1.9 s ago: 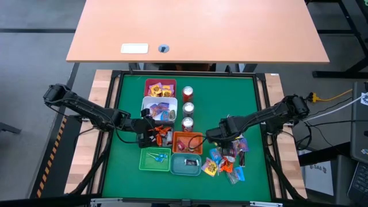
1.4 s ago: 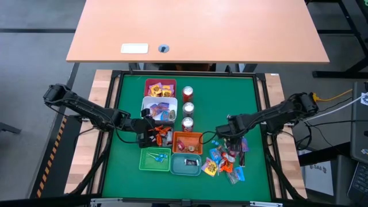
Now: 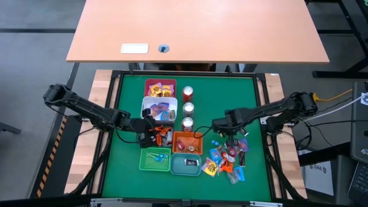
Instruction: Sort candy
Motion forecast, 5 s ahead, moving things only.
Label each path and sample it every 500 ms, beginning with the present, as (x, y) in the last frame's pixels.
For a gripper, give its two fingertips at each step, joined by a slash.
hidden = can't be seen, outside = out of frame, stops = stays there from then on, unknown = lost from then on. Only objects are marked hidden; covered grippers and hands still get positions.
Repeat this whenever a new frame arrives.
yellow and pink candy packet: hidden (200, 116) (184, 99) (170, 82) (169, 86) (169, 90) stops
robot's right gripper: (228, 131)/(228, 131) (208, 124)/(208, 123) (178, 104)/(178, 104) (167, 85)/(167, 85) (167, 87)/(167, 86) (167, 90)/(168, 83) (199, 102)/(199, 95) (228, 113)/(230, 107) (231, 122)/(234, 117) (234, 123)/(237, 119) (235, 125)/(238, 120)

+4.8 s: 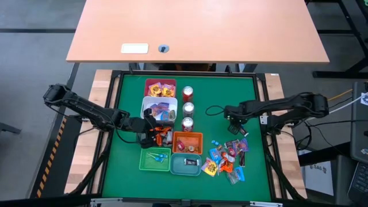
robot's right gripper: (235, 125)/(238, 120) (235, 125)/(236, 123) (226, 129)/(227, 127) (217, 136)/(217, 135) (220, 134)/(223, 131) (219, 133)/(224, 128) (220, 133)/(223, 129) (222, 132)/(222, 131) (222, 133)/(222, 133) (211, 142)/(211, 142) (202, 160)/(202, 160)

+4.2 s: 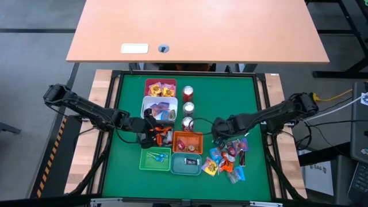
dark wrapped chocolate bar: hidden hidden (199, 160) (197, 163) (187, 165) (182, 166) stops
robot's right gripper: (221, 134)/(221, 134) (203, 149)/(203, 149) (203, 165)/(203, 165) (200, 168)/(200, 168) (199, 168)/(199, 164) (216, 149)/(217, 145) (242, 122)/(244, 119) (245, 120)/(246, 116) (251, 125)/(252, 121) stops

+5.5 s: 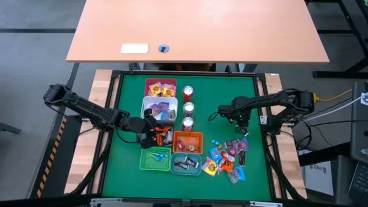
blue lollipop: hidden hidden hidden (240, 124) (231, 126) (212, 125) (189, 121) (174, 116) (172, 116) (170, 115) (168, 123)
robot's left gripper: (163, 128)/(164, 132) (163, 128)/(164, 132) (163, 128)/(164, 132) (163, 128)/(164, 132) (163, 128)/(164, 132) (167, 127)/(167, 131) (170, 125)/(170, 130) (171, 121)/(172, 125) (171, 117)/(172, 122) stops
robot's right gripper: (245, 124)/(246, 120) (242, 124)/(243, 121) (241, 126)/(242, 122) (242, 125)/(242, 123) (231, 126)/(231, 125) (210, 126)/(210, 123) (183, 122)/(182, 119) (173, 119)/(172, 115) (170, 116)/(170, 112) (169, 118)/(168, 114) (169, 118)/(168, 114)

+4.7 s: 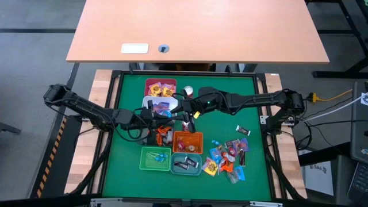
blue lollipop: (169, 115) (167, 128) (166, 141) (163, 151) (161, 159) stops
blue lollipop: (217, 143) (217, 143) (217, 143) hidden hidden hidden hidden hidden hidden hidden (181, 135)
robot's left gripper: (171, 119)/(171, 119) (171, 120)/(171, 120) (164, 145)/(164, 145) (154, 161)/(154, 161) (156, 155)/(156, 159) (157, 154)/(156, 159) (157, 154)/(156, 159) (157, 154)/(157, 158) (158, 152)/(158, 157) (160, 147)/(160, 152) (164, 142)/(164, 147)
robot's right gripper: (169, 118)/(168, 114) (169, 120)/(168, 113) (184, 124)/(182, 115) (205, 141)/(204, 133) (213, 146)/(213, 137) (214, 145)/(215, 137) (216, 145)/(217, 138) (216, 147)/(218, 139) (217, 144)/(217, 142) (213, 143)/(213, 140) (187, 138)/(187, 134)

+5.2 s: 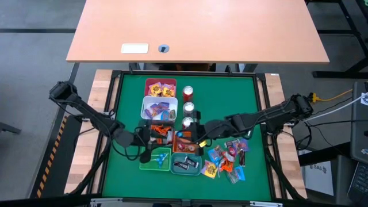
blue lollipop: (181, 135) (175, 128) (170, 125) (167, 125) (166, 130) (166, 136) (164, 141) (162, 149) (159, 157) (157, 163) (156, 166)
robot's left gripper: (166, 139)/(166, 144) (172, 127)/(172, 133) (173, 125)/(172, 131) (173, 127)/(173, 129) (173, 128)/(173, 128) (173, 130)/(173, 130) (162, 149)/(162, 149) (153, 161)/(153, 161) (154, 159)/(153, 163) (156, 157)/(156, 162) (157, 155)/(157, 160)
robot's right gripper: (179, 136)/(179, 132) (173, 133)/(173, 128) (166, 128)/(166, 123) (165, 128)/(165, 124) (165, 129)/(165, 124) (169, 133)/(168, 123) (185, 138)/(185, 128) (206, 138)/(207, 129) (225, 135)/(227, 126) (239, 135)/(242, 128) (240, 132)/(245, 126)

